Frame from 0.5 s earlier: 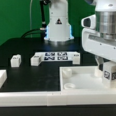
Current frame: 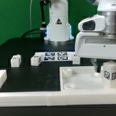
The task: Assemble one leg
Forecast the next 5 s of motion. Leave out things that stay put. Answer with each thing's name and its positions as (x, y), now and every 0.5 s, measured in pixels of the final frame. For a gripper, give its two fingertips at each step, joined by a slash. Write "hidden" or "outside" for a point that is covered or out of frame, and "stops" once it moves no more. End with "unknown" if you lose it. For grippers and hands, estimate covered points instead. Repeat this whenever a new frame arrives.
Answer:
gripper: (101, 72)/outside (100, 77)/outside (104, 76)/(115, 73) (104, 75)/(115, 75) (105, 73)/(115, 77) (106, 72)/outside (102, 72)/outside (101, 73)/outside (102, 75)/outside (106, 74)/outside (105, 73)/outside

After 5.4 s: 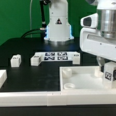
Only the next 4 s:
white table leg with tags: (111, 76) (111, 76) (110, 76) (110, 76) (110, 76) (109, 76) (109, 76) (102, 75) (100, 75)
white square tabletop: (88, 81) (88, 81) (88, 81) (87, 81) (87, 81) (87, 81) (87, 80) (82, 78) (80, 78)
gripper: (106, 72)/(115, 76) (102, 71)/outside (99, 73)/outside (101, 75)/outside (103, 75)/outside (106, 74)/(115, 73) (105, 73)/outside (95, 71)/(105, 75) (89, 70)/(108, 77)

